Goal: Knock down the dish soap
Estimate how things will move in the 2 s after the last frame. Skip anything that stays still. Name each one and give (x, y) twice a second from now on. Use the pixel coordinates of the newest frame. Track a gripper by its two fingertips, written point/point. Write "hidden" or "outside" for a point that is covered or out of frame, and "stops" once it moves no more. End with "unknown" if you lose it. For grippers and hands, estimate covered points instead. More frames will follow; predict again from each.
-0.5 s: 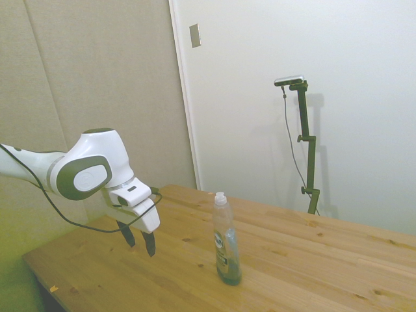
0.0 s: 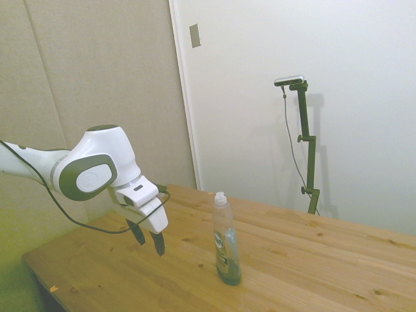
clear Dawn dish soap bottle: (226, 242) (226, 242) (226, 242) (252, 240) (274, 244)
gripper: (164, 250)/(148, 239) (193, 248)/(181, 239) (209, 246)/(206, 243) (242, 229)/(242, 229) unknown

